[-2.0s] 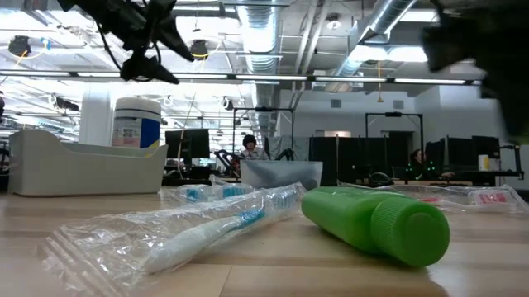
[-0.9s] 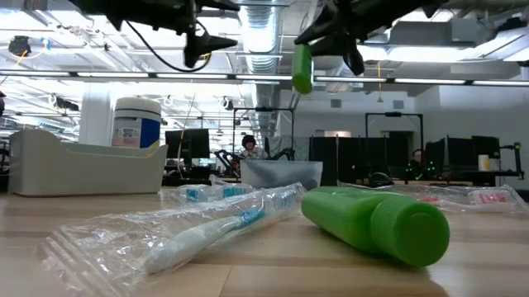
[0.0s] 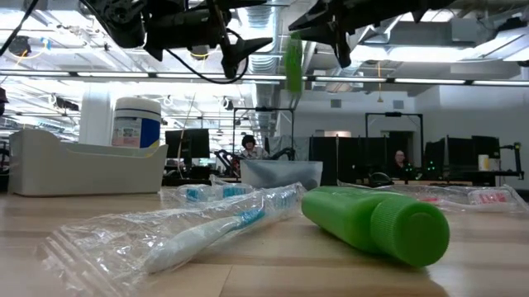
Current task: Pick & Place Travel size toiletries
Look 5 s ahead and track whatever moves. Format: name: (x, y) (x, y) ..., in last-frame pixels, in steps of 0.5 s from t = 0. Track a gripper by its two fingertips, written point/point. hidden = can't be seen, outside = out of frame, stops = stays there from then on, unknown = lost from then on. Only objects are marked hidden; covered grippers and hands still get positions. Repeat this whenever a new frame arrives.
small green bottle: (293, 66) (350, 186) (350, 186) (350, 186) (350, 186) (349, 185) (346, 185) (341, 176) (327, 147) (305, 94) (287, 51)
robot's left gripper: (272, 36)/outside (273, 32)/outside (272, 34)/outside (271, 37)/(265, 0) (271, 37)/outside (271, 37)/outside (271, 37)/outside (271, 36)/outside (271, 36)/outside (271, 33)/(264, 1) (271, 39)/(268, 11)
robot's right gripper: (290, 30)/(291, 36) (290, 33)/(290, 33) (334, 108)/(340, 112) (353, 157)/(355, 157) (362, 188)/(354, 186) (365, 200)/(358, 199) (365, 200)/(360, 199) (362, 199)/(359, 198) (345, 162)/(343, 165) (305, 88)/(307, 96) (292, 56)/(294, 67)

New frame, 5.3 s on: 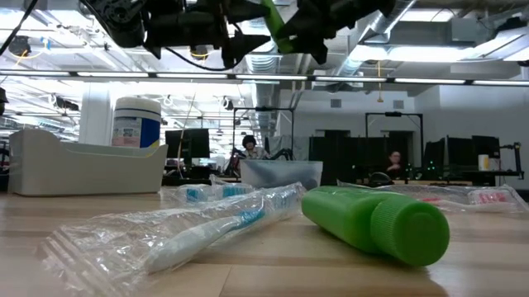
small green bottle: (276, 25) (274, 23) (273, 21) (270, 21) (265, 28) (244, 37) (200, 64) (155, 106) (120, 128) (97, 129) (87, 132)
robot's left gripper: (271, 35)/(270, 9) (275, 20)/outside (281, 13)/outside (281, 10)/outside (279, 12)/(279, 0) (260, 26)/(261, 15) (216, 58)/(217, 47) (177, 119)/(182, 109) (138, 142)/(145, 134) (112, 145)/(120, 137) (97, 150)/(105, 143)
robot's right gripper: (277, 38)/(279, 50) (270, 29)/(272, 42) (268, 24)/(270, 38) (268, 22)/(269, 38) (281, 4)/(282, 27) (341, 3)/(339, 24) (371, 63)/(372, 76) (377, 102)/(379, 113) (370, 100)/(373, 111) stops

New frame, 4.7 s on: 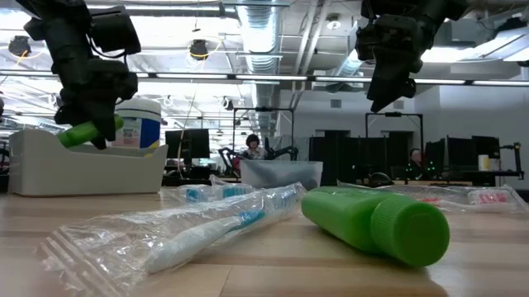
small green bottle: (90, 131) (85, 132) (82, 147) (89, 148) hidden hidden hidden hidden hidden hidden hidden
robot's left gripper: (105, 148)/(113, 140) (97, 150)/(105, 143) (96, 151)/(106, 142) (168, 99)/(176, 75) (190, 55)/(192, 28) (190, 46)/(188, 16) (193, 48)/(187, 17) (194, 33)/outside outside outside outside
robot's right gripper: (369, 100)/(373, 110) (369, 100)/(373, 110) (369, 99)/(373, 111) (360, 110)/(367, 120) (346, 143)/(354, 151) (343, 136)/(351, 146) (346, 129)/(356, 142) (357, 109)/(371, 127) (366, 79)/(377, 101) (388, 88)/(390, 93) (334, 92)/(334, 93)

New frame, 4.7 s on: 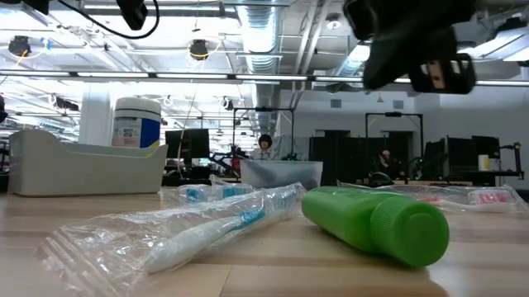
small green bottle: (374, 224) (374, 224) (374, 224) (379, 222) (402, 217) (390, 200) (364, 206) (364, 206) (362, 206) stops
robot's right gripper: (368, 85)/(369, 87) (336, 109)/(336, 109) (302, 129)/(326, 139) (315, 147)/(356, 159) (357, 198)/(396, 201) (375, 192)/(390, 187) (349, 158)/(376, 162) (343, 157)/(375, 162) (342, 178)/(371, 179) (369, 220)/(387, 213) (379, 228)/(389, 222)

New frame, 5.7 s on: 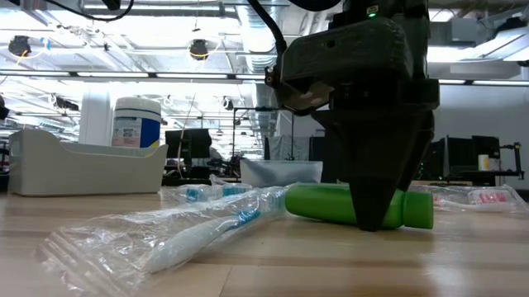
small green bottle: (359, 206) (359, 206) (359, 206) (358, 206) (357, 206) (357, 206) (356, 205) (356, 205) (341, 193) (300, 160) (246, 119)
wrapped blue and white toothbrush: (170, 236) (170, 236) (170, 236) (170, 236) (169, 236) (169, 236) (169, 236) (169, 236) (165, 236) (159, 237) (159, 237)
robot's left gripper: outside outside outside outside outside outside (138, 25)/outside (144, 47)/(129, 18) (140, 25)/outside (133, 8)/outside outside
robot's right gripper: (380, 231)/(392, 224) (376, 230)/(389, 224) (372, 230)/(386, 224) (366, 229)/(379, 222) (359, 227)/(373, 221) (352, 226)/(366, 220) (359, 227)/(371, 222) (362, 227)/(373, 222) (352, 211)/(362, 209) (317, 172)/(329, 176) (240, 101)/(256, 115)

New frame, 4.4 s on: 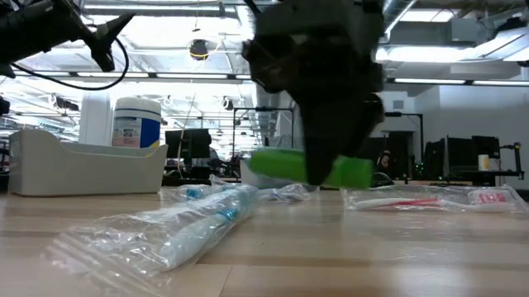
small green bottle: (311, 168) (257, 127) (203, 87) (191, 73) (190, 62) (177, 64) (144, 78) hidden (112, 163) stops
robot's left gripper: (135, 12)/outside outside outside outside outside outside outside outside outside (162, 23)/outside (200, 99)/(201, 78)
robot's right gripper: (320, 180)/(332, 183) (260, 112)/(275, 124) (191, 80)/(205, 96) (188, 80)/(200, 94) (190, 71)/(200, 83) (186, 59)/(195, 71) (137, 82)/(149, 92) (133, 110)/(148, 118) (176, 67)/(192, 81) outside outside

